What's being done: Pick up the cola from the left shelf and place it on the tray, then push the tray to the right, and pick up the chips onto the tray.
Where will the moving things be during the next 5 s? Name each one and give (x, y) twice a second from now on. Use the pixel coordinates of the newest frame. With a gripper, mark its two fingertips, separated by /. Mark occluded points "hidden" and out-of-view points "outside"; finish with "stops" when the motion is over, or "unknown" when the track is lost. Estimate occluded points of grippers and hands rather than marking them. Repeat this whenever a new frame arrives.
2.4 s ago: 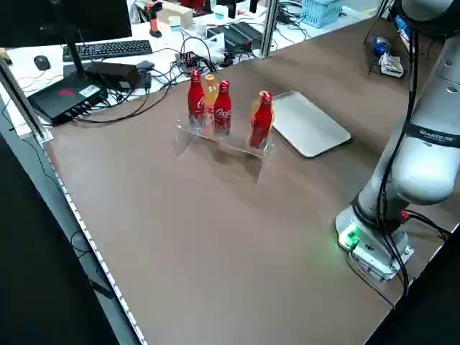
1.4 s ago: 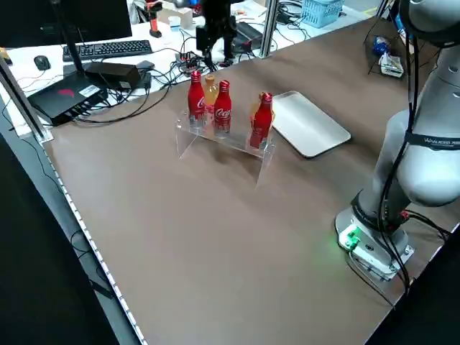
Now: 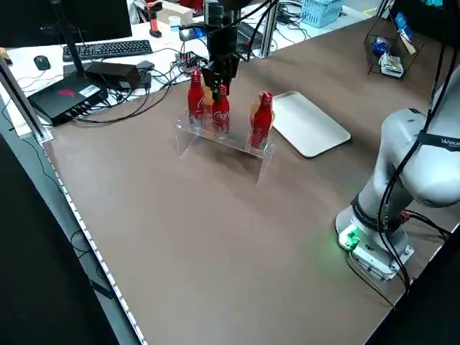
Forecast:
red cola bottle: (221, 111) (223, 103) (226, 93) (240, 62) (258, 45) (274, 38) (281, 56) (287, 74) (293, 86) (298, 98) (300, 104)
left gripper: (216, 94)/(227, 91) (219, 85)/(229, 81) (224, 72)/(233, 68) (240, 38)/(247, 35) (259, 19)/(266, 16) (276, 11)/(282, 8) (282, 34)/(287, 31) (289, 55)/(293, 52) (295, 70)/(299, 66) (301, 84)/(305, 80) (301, 85)/(305, 78)

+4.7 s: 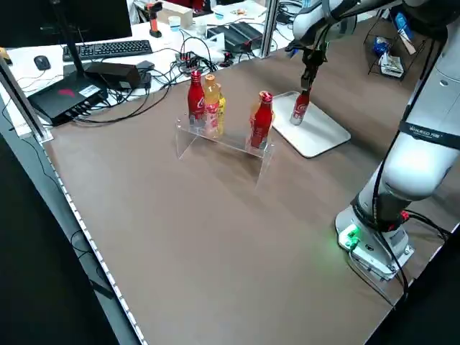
left gripper: (304, 91)/(308, 86) (298, 80)/(303, 70) (282, 73)/(290, 63) (266, 65)/(276, 56) (261, 77)/(272, 71) (258, 93)/(271, 92) (264, 107)/(273, 104) (268, 112)/(275, 109) (270, 114)/(276, 111) (273, 117)/(277, 113) (274, 120)/(278, 116)

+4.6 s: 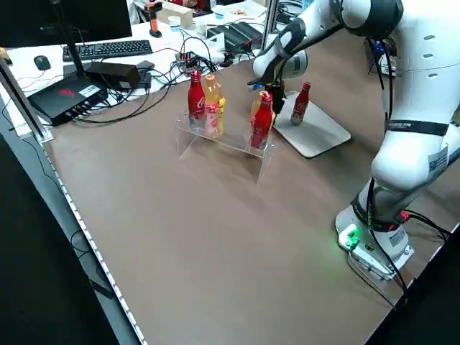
red cola bottle: (300, 104) (301, 102) (307, 97) (320, 91) (334, 85) (343, 83) (351, 82) (353, 82) stops
white rectangular tray: (307, 124) (308, 120) (312, 116) (322, 110) (332, 104) (342, 102) (350, 101) (351, 101) stops
left gripper: (273, 117)/(277, 114) (274, 120)/(278, 117) (280, 119)/(283, 116) (293, 112)/(296, 108) (306, 105)/(309, 101) (315, 102)/(319, 99) (322, 100)/(326, 96) (317, 92)/(324, 87) (312, 85)/(323, 77) (301, 69)/(316, 61) (284, 46)/(303, 39)

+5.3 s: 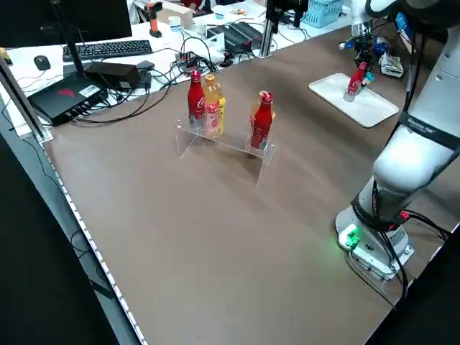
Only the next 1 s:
left gripper: (275, 33)/(296, 27) (271, 21)/(294, 18) (267, 9)/(292, 9)
right gripper: (360, 71)/(368, 74) (365, 44)/(376, 47) (371, 17)/(385, 19)

